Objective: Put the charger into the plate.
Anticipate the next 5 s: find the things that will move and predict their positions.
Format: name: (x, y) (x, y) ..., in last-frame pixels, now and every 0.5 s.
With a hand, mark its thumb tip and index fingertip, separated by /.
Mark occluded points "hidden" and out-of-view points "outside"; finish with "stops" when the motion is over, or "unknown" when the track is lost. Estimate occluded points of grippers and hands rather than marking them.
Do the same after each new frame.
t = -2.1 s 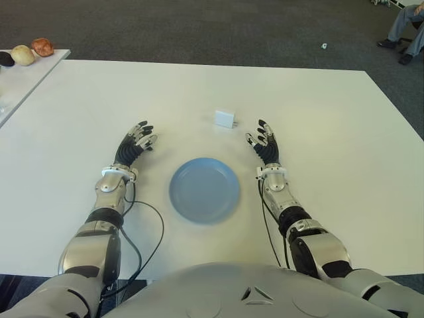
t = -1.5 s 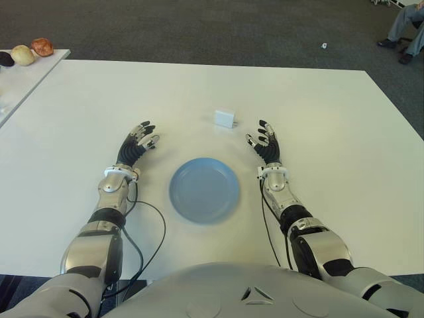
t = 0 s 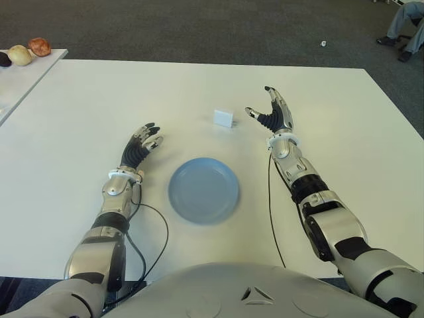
white charger: (224, 119) (224, 119) (224, 119) (224, 119) (224, 119) (224, 119) (224, 119) (224, 119) (225, 121) (245, 125) (270, 141)
left robot hand: (162, 138)/(154, 124) (162, 138)/(153, 123) (162, 138)/(153, 122) (163, 139)/(153, 123) (164, 143)/(154, 125) (163, 144)/(154, 127) (163, 145)/(154, 128) (163, 145)/(153, 127) (164, 146)/(154, 128) (162, 147)/(153, 129) (159, 148)/(150, 129)
right robot hand: (246, 109)/(266, 87) (237, 116)/(253, 94) (228, 123)/(241, 102) (222, 127)/(233, 105) (219, 128)/(229, 106) (217, 130)/(225, 107) (216, 134)/(223, 109) (218, 136)/(224, 109) (225, 142)/(227, 111) (250, 147)/(247, 115) (282, 164)/(273, 131)

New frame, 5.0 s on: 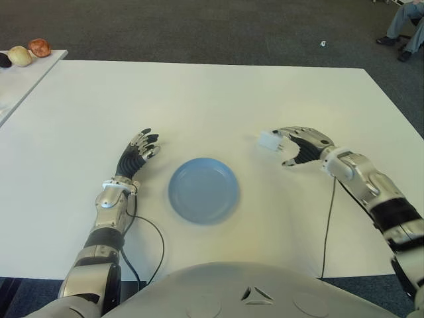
white charger: (270, 141) (285, 158) (282, 163) stops
right robot hand: (282, 164)/(273, 131) (301, 184)/(288, 149) (293, 184)/(282, 152) (291, 183)/(282, 147) (291, 182)/(284, 145) (289, 180)/(285, 142) (283, 171)/(286, 135) (273, 159)/(284, 127) (265, 154)/(278, 125) (259, 156)/(272, 127) (258, 161)/(269, 133)

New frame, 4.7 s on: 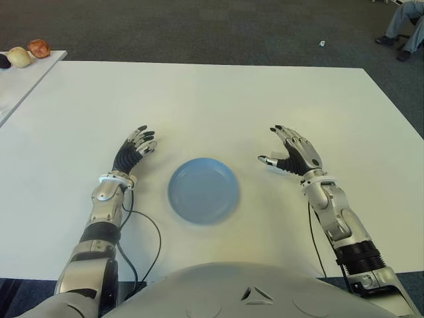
right robot hand: (258, 157)/(270, 129) (258, 164)/(268, 136) (262, 169)/(269, 141) (265, 174)/(269, 147) (265, 175)/(269, 147) (265, 174)/(269, 145) (266, 171)/(271, 142) (267, 168)/(274, 139) (267, 167)/(275, 138) (266, 170)/(276, 140) (264, 169)/(277, 142)

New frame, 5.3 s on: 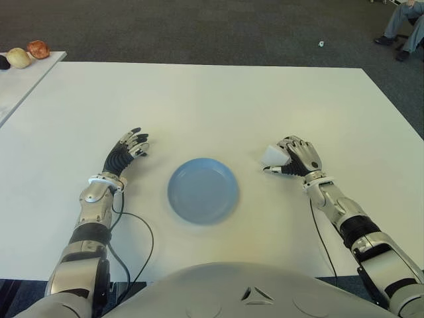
white charger: (276, 156) (275, 153) (274, 154) (273, 154) (271, 154) (270, 154) (268, 154) (267, 153) (266, 152) (260, 151) (258, 151)
right robot hand: (263, 169)/(277, 144) (263, 166)/(278, 142) (262, 166)/(278, 143) (261, 165)/(276, 144) (260, 164)/(274, 144) (260, 164)/(272, 144) (260, 164)/(270, 144) (260, 163)/(270, 144) (258, 162)/(269, 142) (251, 159)/(264, 140) (249, 152)/(263, 134)

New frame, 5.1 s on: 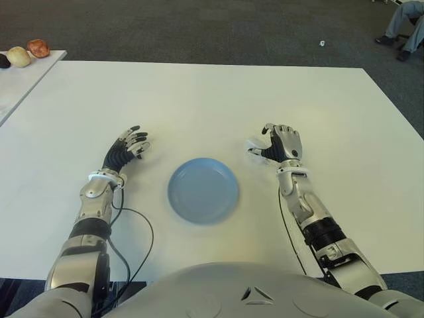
right robot hand: (248, 150)/(263, 133) (248, 137)/(264, 117) (247, 129)/(265, 107) (248, 126)/(265, 104) (248, 126)/(267, 100) (246, 131)/(267, 96) (246, 134)/(267, 107) (244, 139)/(265, 114) (240, 146)/(261, 123) (237, 150)/(259, 129) (237, 148)/(260, 128)

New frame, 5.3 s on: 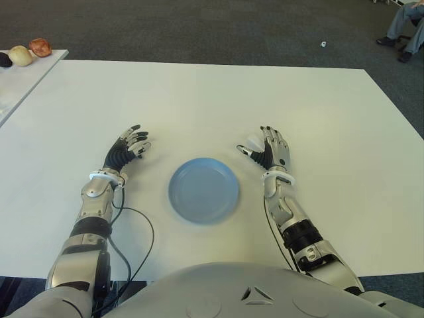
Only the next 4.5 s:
right robot hand: (237, 147)/(261, 128) (238, 148)/(261, 129) (239, 150)/(260, 136) (241, 152)/(260, 137) (240, 152)/(260, 138) (239, 152)/(260, 138) (246, 140)/(266, 128) (254, 124)/(276, 116) (261, 112)/(285, 102) (263, 107)/(290, 95)

